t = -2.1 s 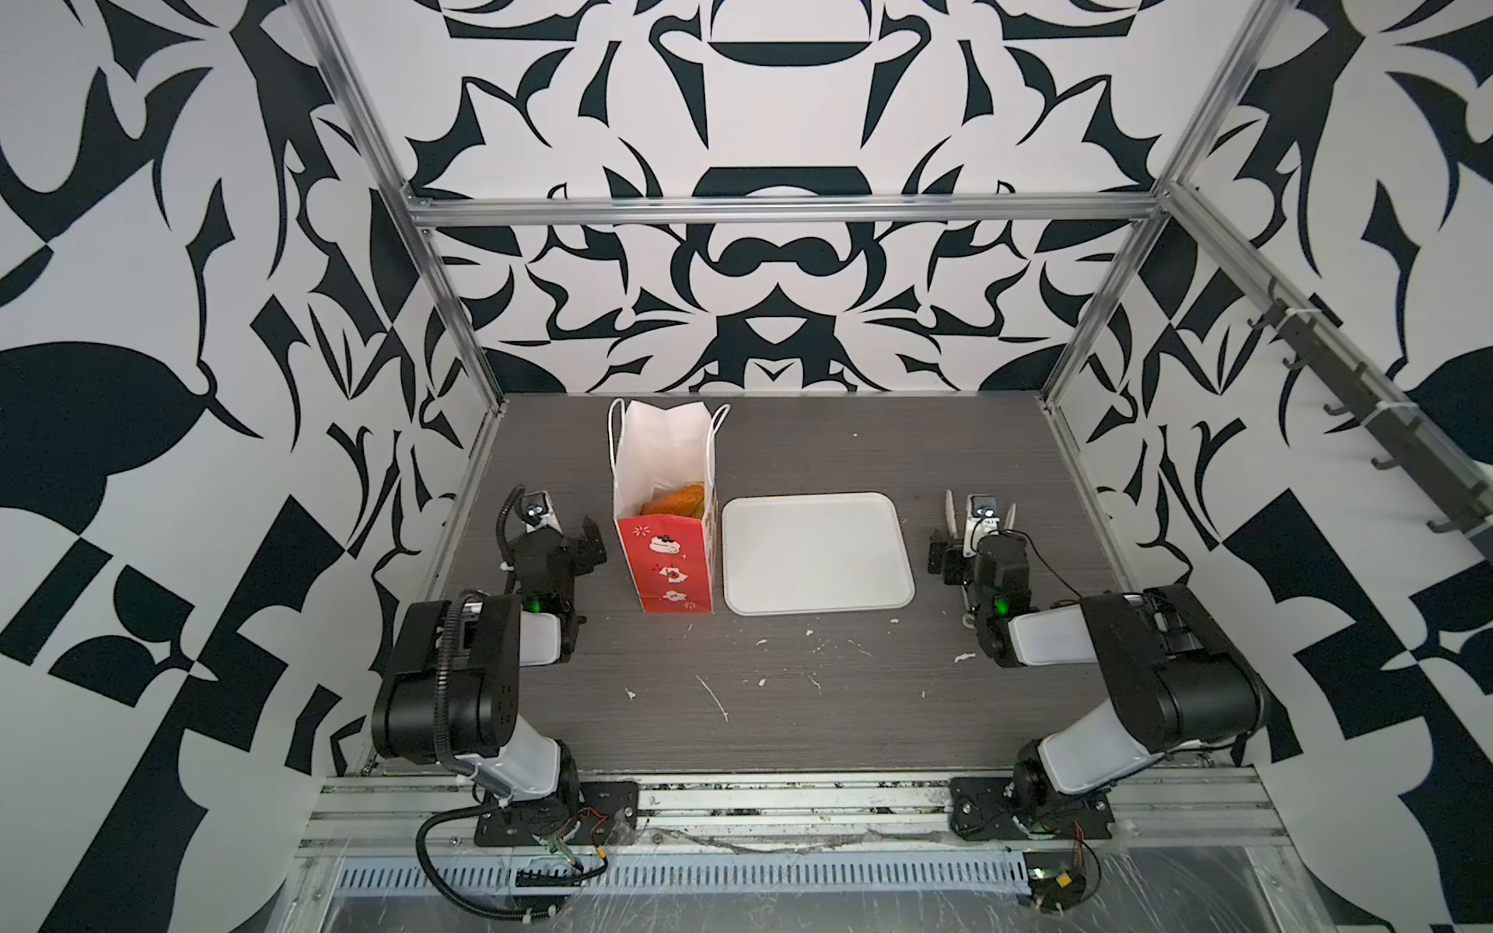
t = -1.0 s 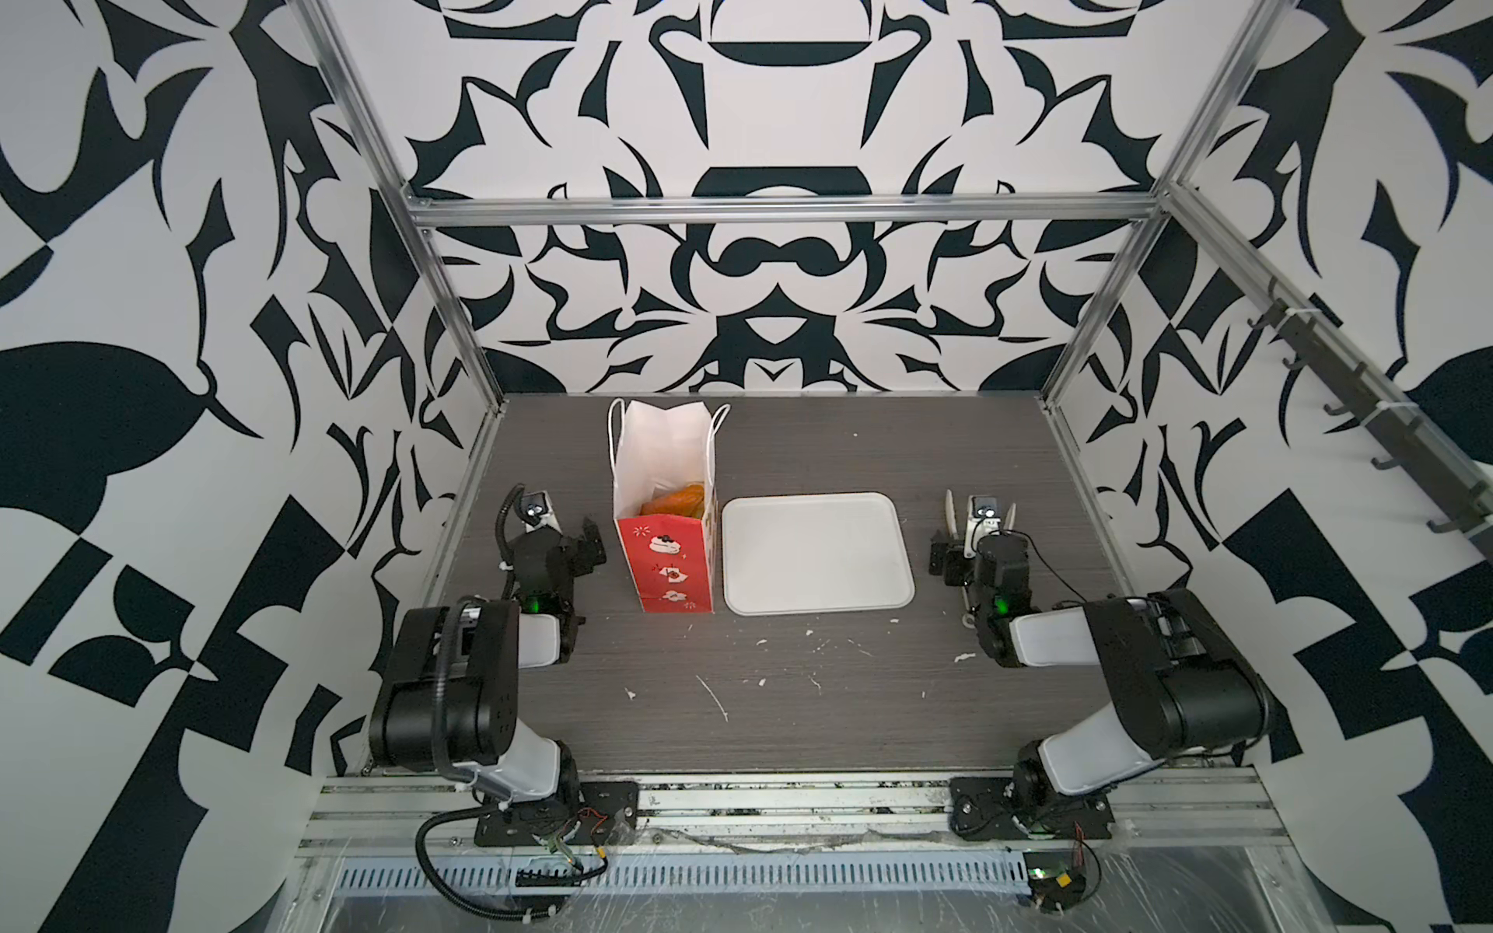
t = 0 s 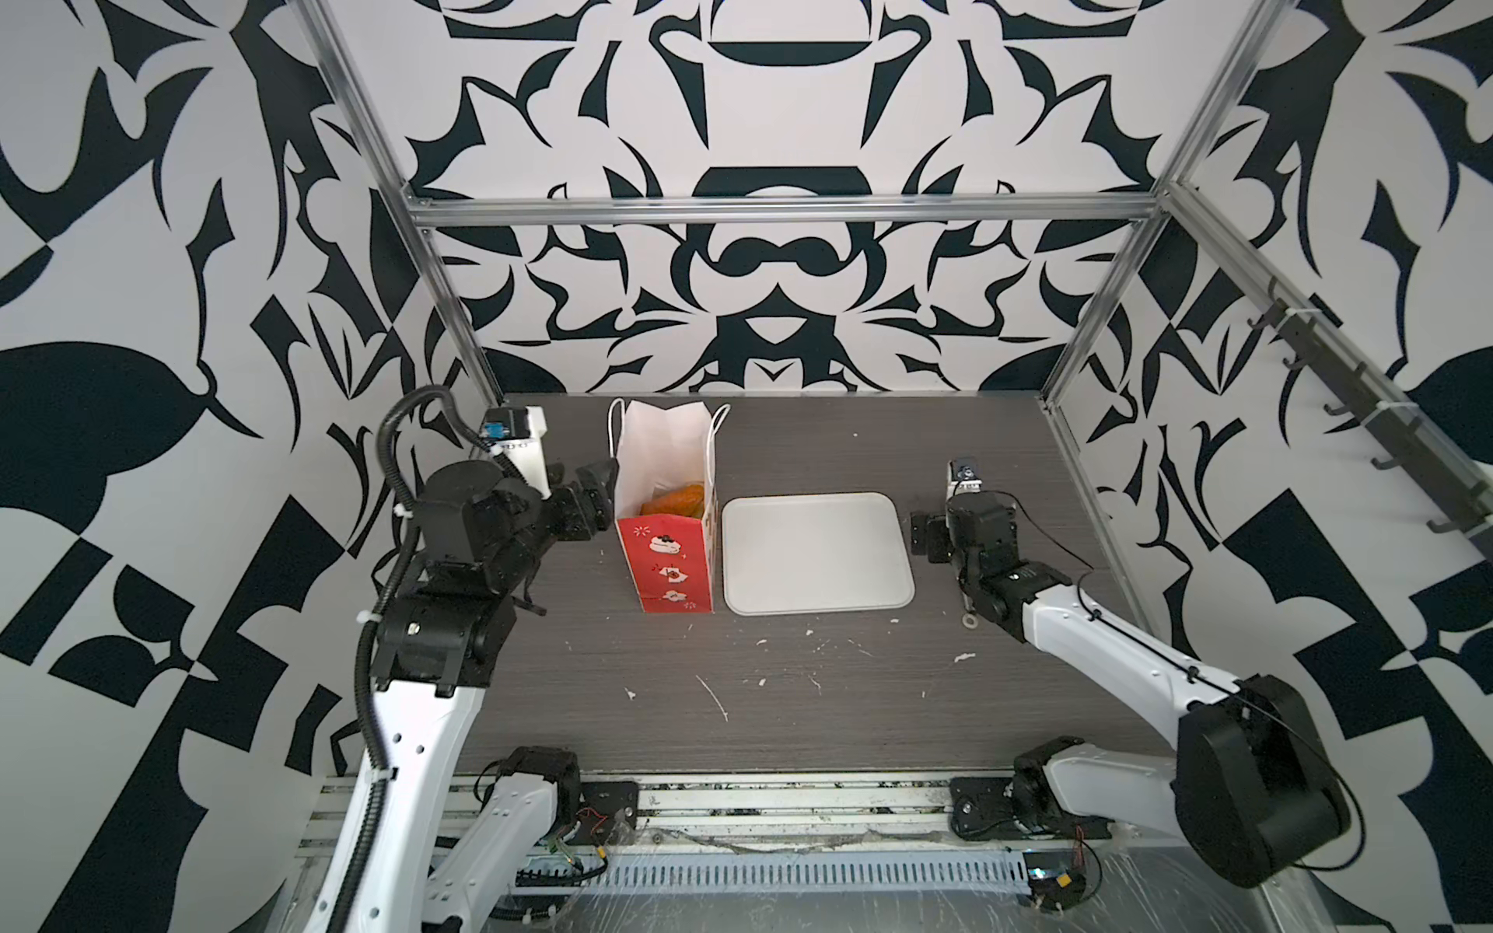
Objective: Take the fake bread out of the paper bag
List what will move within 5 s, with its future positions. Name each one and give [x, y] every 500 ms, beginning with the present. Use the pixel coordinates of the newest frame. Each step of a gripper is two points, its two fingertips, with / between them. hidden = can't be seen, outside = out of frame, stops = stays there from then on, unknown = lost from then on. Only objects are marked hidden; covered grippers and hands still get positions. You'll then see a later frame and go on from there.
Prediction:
red and white paper bag: [667, 511] [667, 511] [668, 508] [674, 493] [659, 456] [656, 430] [691, 441] [679, 464] [679, 477] [681, 485] [679, 489]
orange fake bread: [672, 506] [672, 506] [673, 504] [677, 494] [661, 455] [644, 420] hidden hidden hidden hidden hidden
robot's left gripper: [567, 466]/[619, 463] [588, 478]/[634, 474] [601, 468]/[629, 465] [621, 446]/[624, 446] [622, 374]/[624, 374] [639, 370]/[641, 370] [695, 395]/[697, 395] [716, 436]/[718, 437] [728, 453]/[730, 453] [735, 466]/[736, 466] [731, 472]/[732, 472]
robot's right gripper: [921, 515]/[983, 512] [922, 522]/[984, 519] [917, 530]/[977, 526] [914, 535]/[973, 531] [915, 534]/[973, 531] [916, 531]/[975, 527] [931, 542]/[994, 545] [970, 572]/[1033, 586] [950, 569]/[1005, 584] [957, 566]/[993, 577] [962, 574]/[970, 577]

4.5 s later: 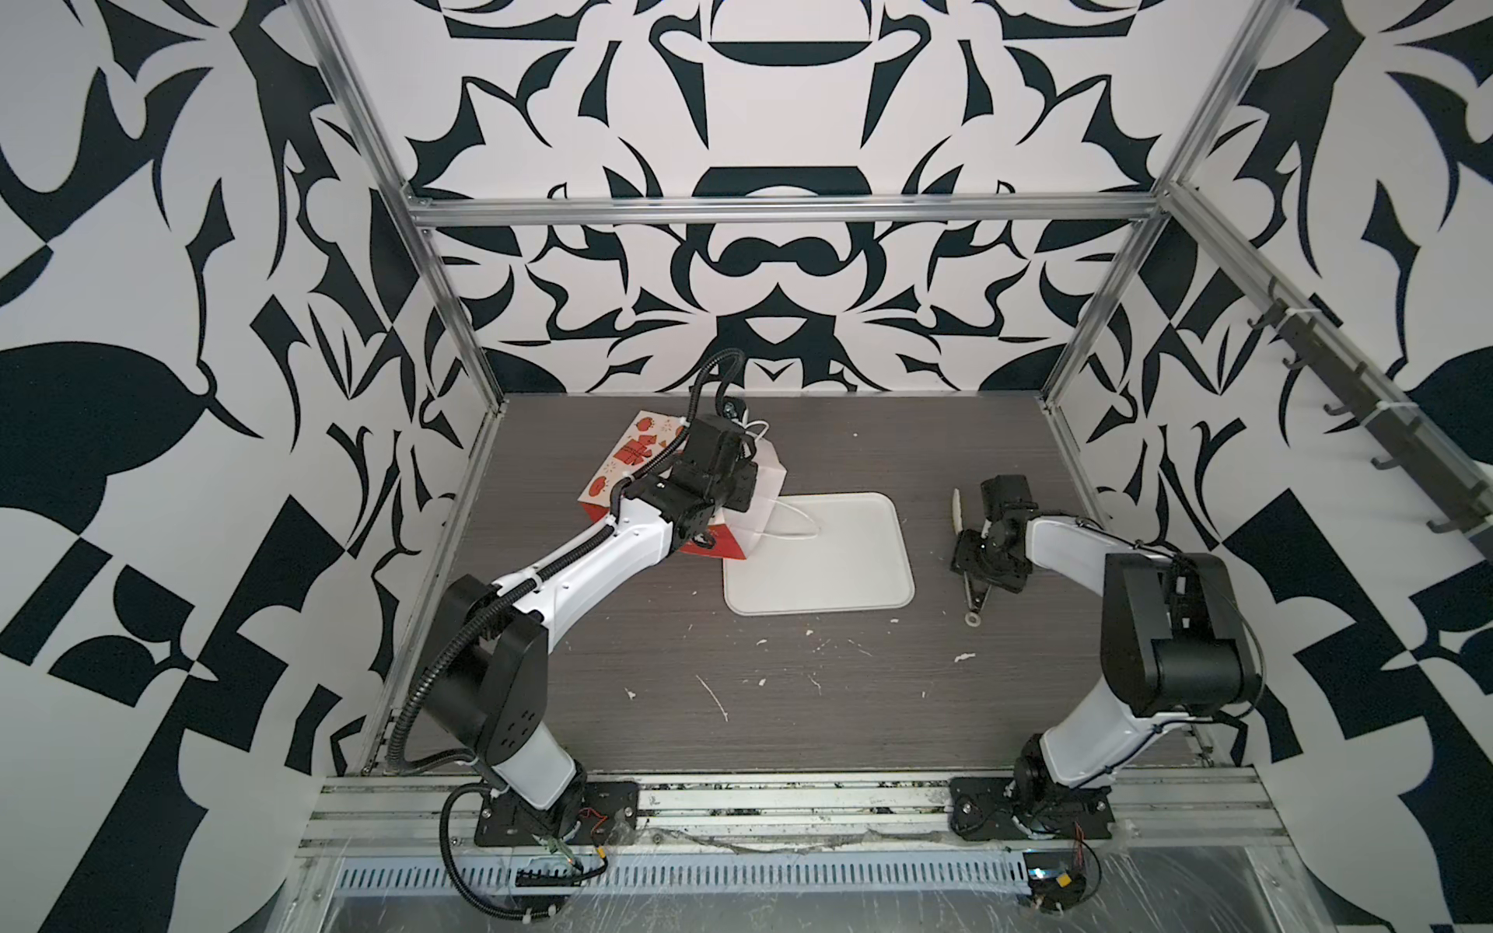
red and white paper bag: [681, 485] [679, 489] [681, 492] [685, 498] [682, 514] [681, 520] [681, 524] stops
metal tongs with cream tips: [973, 555] [957, 561] [866, 577] [815, 570] [798, 567] [788, 569] [781, 573] [768, 567] [754, 557] [749, 555] [742, 550]
robot's left gripper: [735, 466]/[736, 466] [731, 472]/[732, 472] [733, 474]/[735, 474] [736, 479]/[738, 480] [733, 511]/[735, 512] [730, 510]/[732, 510] [724, 514]/[725, 515] stops
robot's right gripper: [957, 566]/[993, 578] [962, 574]/[970, 577] [848, 586]/[856, 582] [810, 585]/[818, 579] [795, 588]/[805, 581] [788, 593]/[801, 582] [788, 601]/[803, 589] [769, 586]/[786, 573] [759, 579]/[779, 566] [761, 566]/[779, 558] [752, 576]/[769, 569]

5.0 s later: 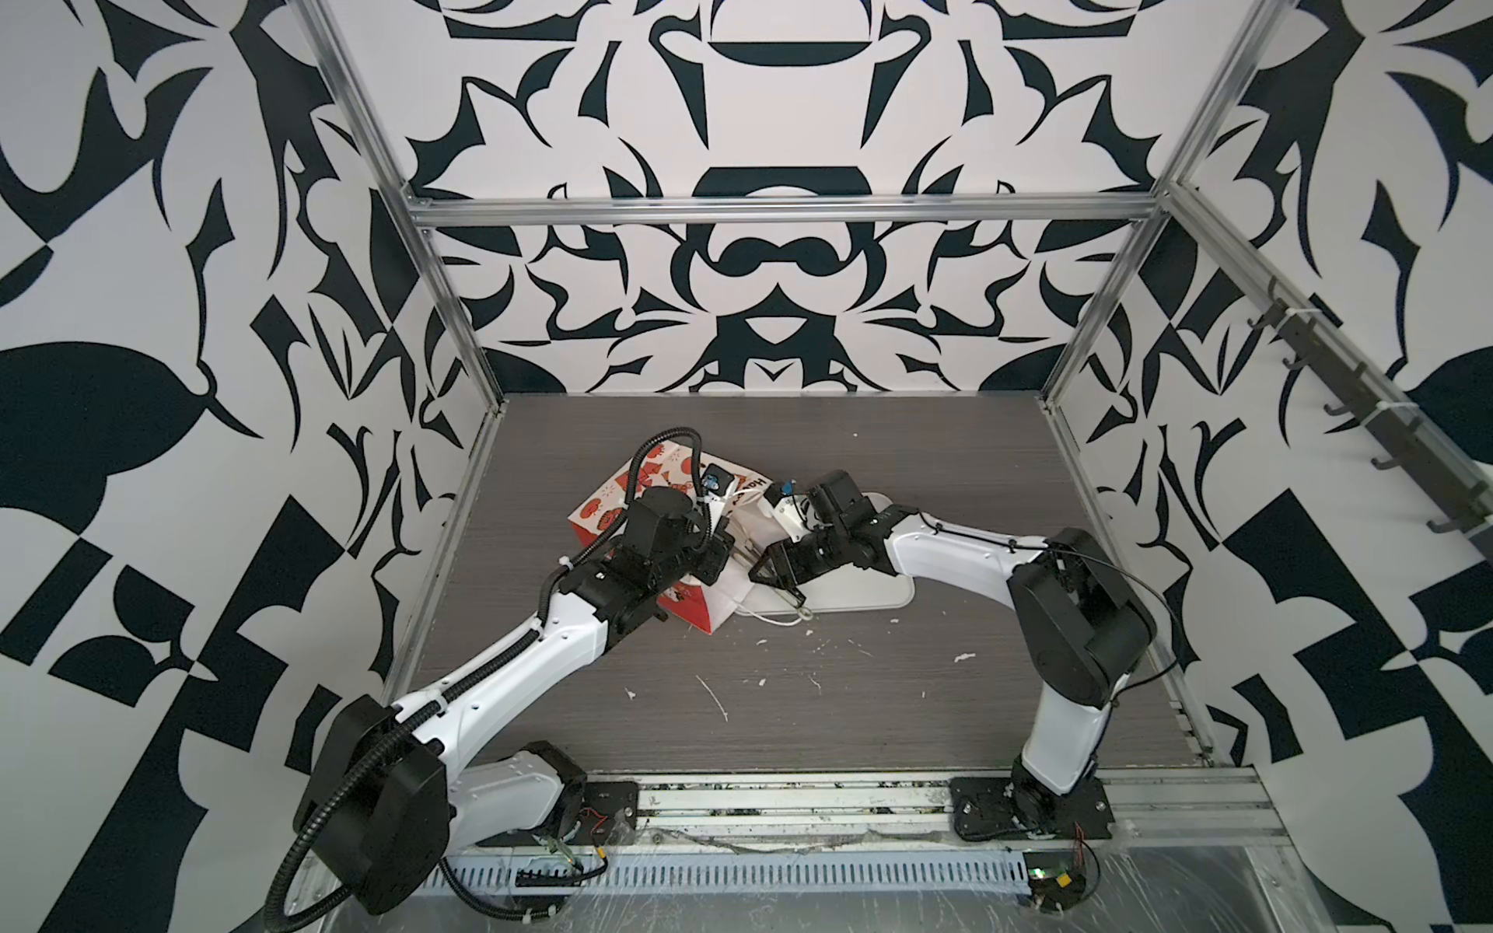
metal tongs with cream tips: [742, 550] [756, 553] [758, 550] [750, 547] [742, 550] [737, 555] [755, 559] [760, 565] [764, 576] stops

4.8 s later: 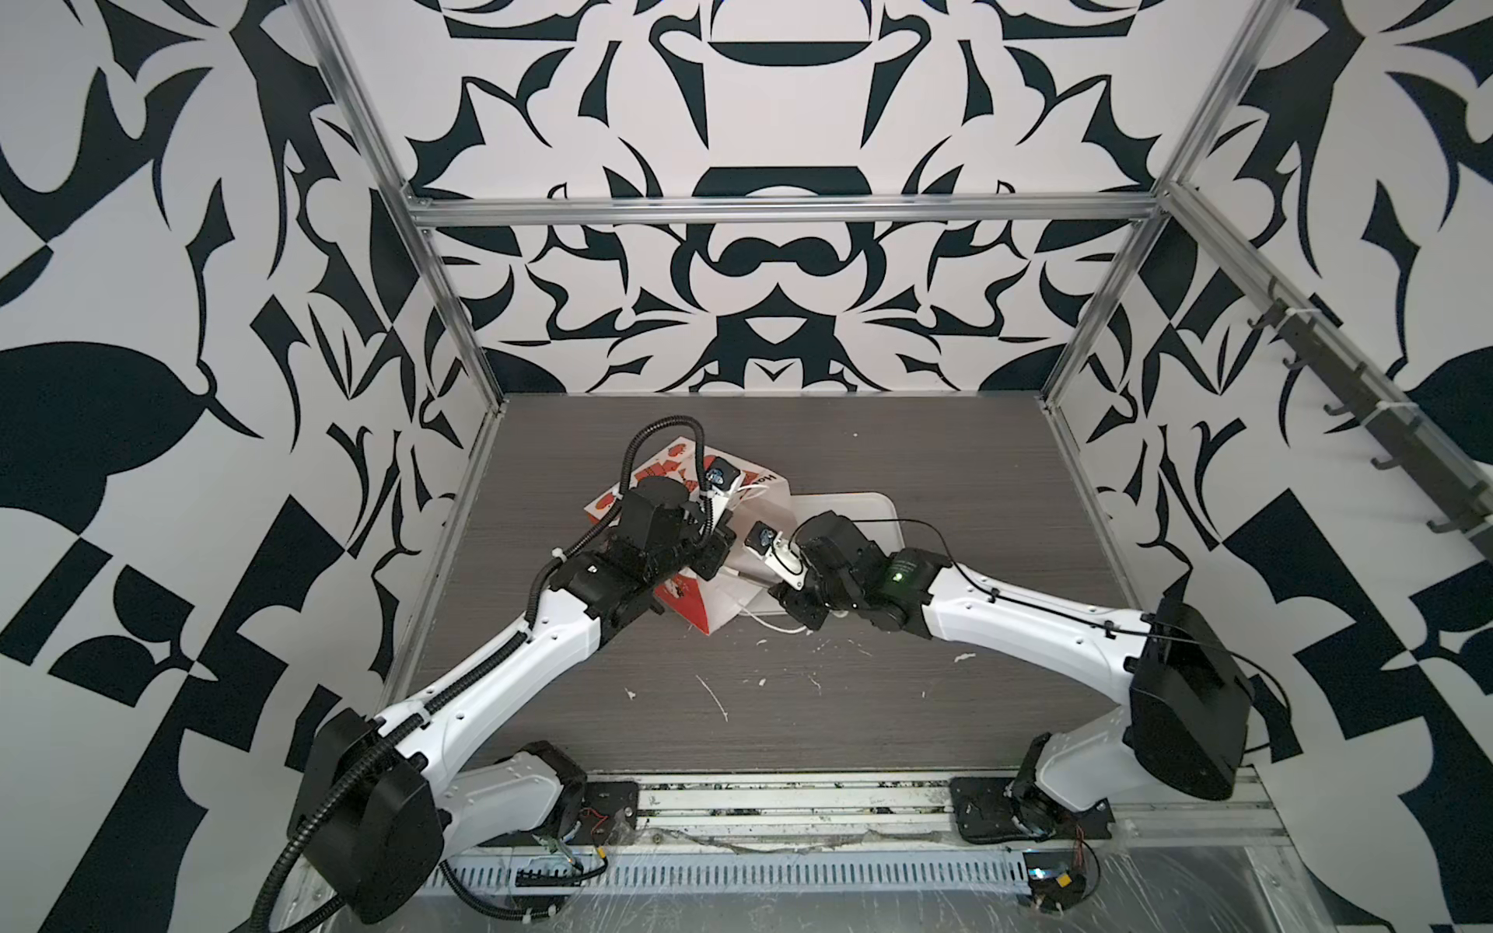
orange fake bread: hidden hidden hidden hidden hidden hidden hidden hidden hidden [742, 543] [789, 529]
metal tongs with cream tips: [761, 581] [757, 584] [752, 584] [740, 582] [733, 581] [743, 582] [756, 583] [767, 580] [783, 575] [814, 571] [863, 569]
robot's right gripper: [771, 593]/[784, 570] [769, 600]/[780, 575] [774, 590]/[785, 565] [763, 595]/[772, 570] [764, 593]/[770, 575] [768, 590]/[772, 576] [787, 586]/[792, 573] [791, 588]/[797, 575] [802, 590]/[808, 577] [818, 588]/[825, 576] [857, 590]/[865, 578]

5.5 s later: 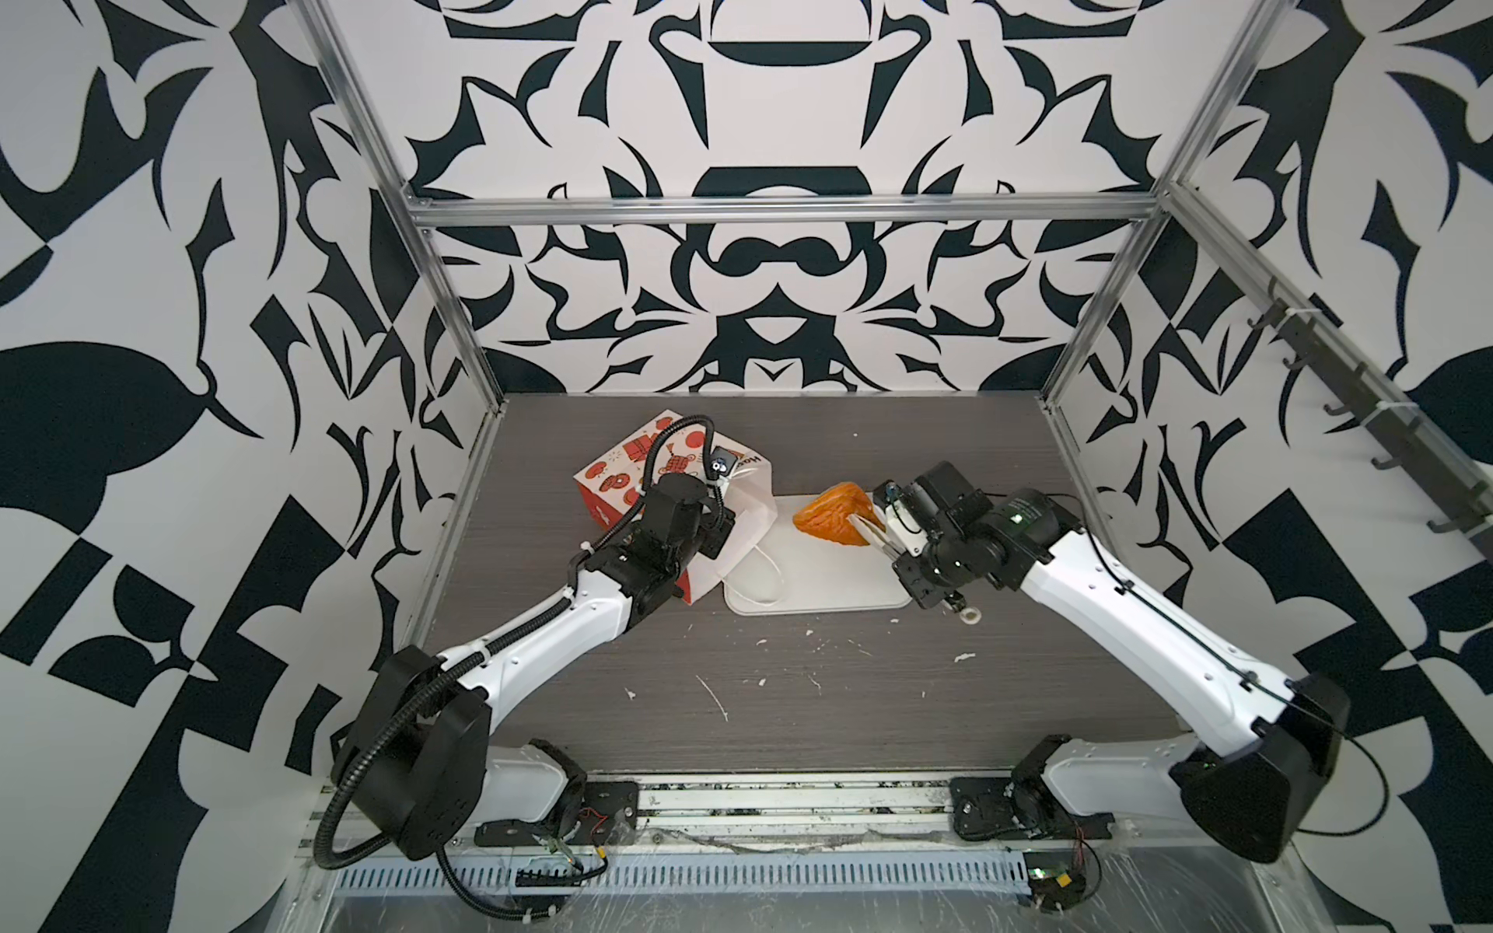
metal tongs with cream tips: [912, 567] [910, 558] [911, 550] [915, 542] [924, 534] [849, 546] [777, 552] [739, 539] stops
robot's right gripper: [907, 579]/[918, 571] [905, 569]/[916, 564] [909, 562]/[920, 559] [900, 564]/[918, 561] [912, 545]/[934, 542] [832, 565]/[850, 555] [771, 569]/[788, 560] [736, 551]/[755, 546] [724, 543]/[743, 539] [730, 553]/[749, 550] [736, 555]/[755, 552]

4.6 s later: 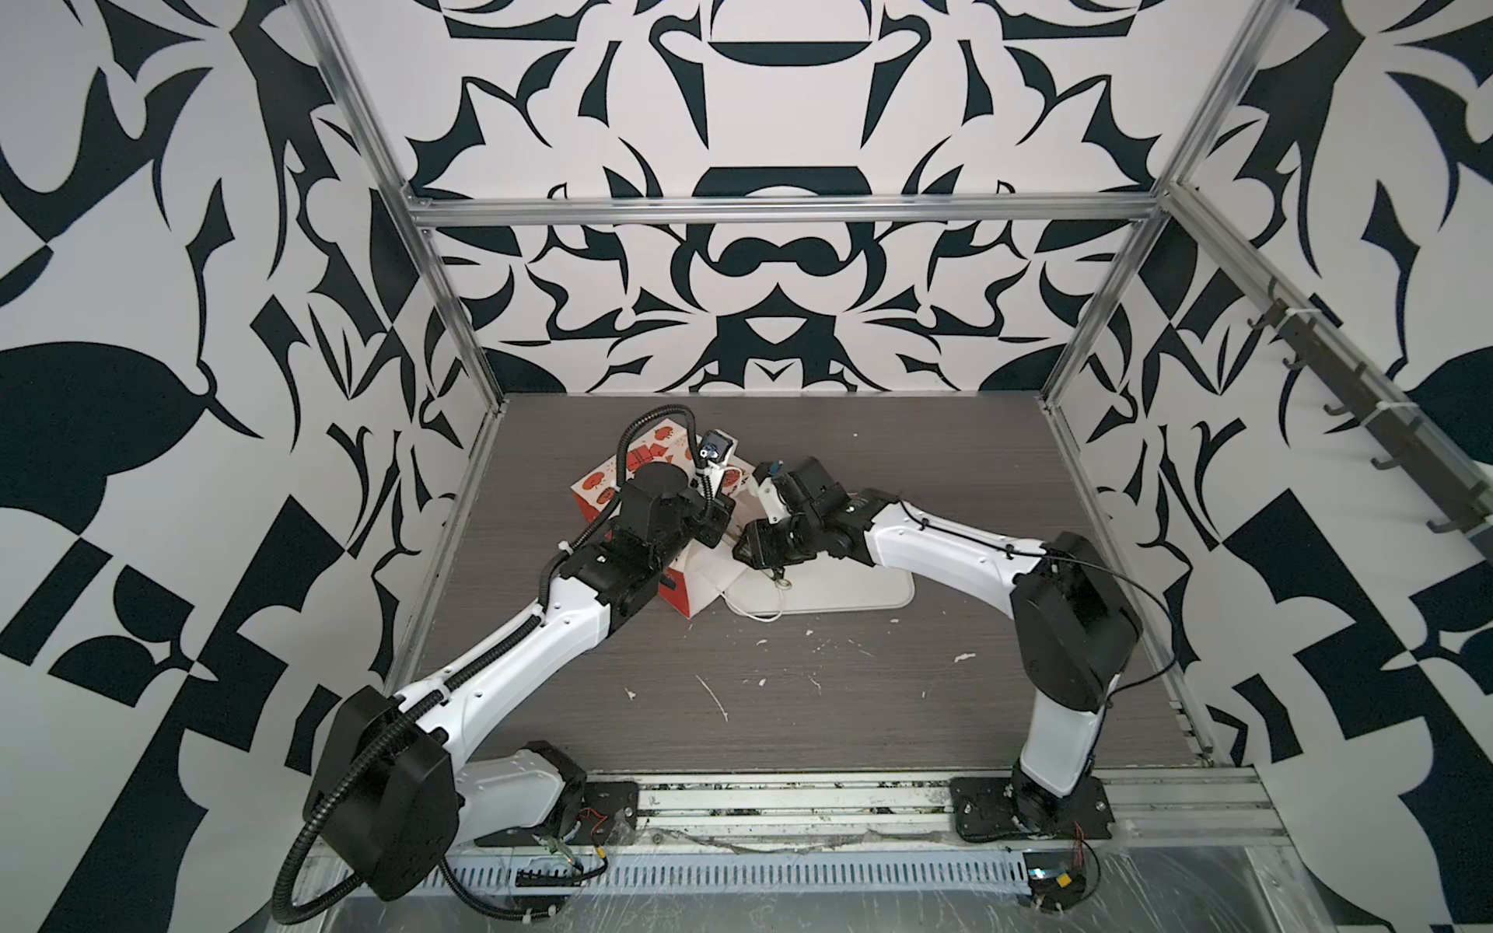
robot's left gripper: [721, 475]/[723, 476] [706, 487]/[733, 506] [712, 519]/[739, 541] [710, 533]/[737, 556] [713, 532]/[725, 542] [719, 525]/[720, 527] [719, 519]/[721, 520] stops

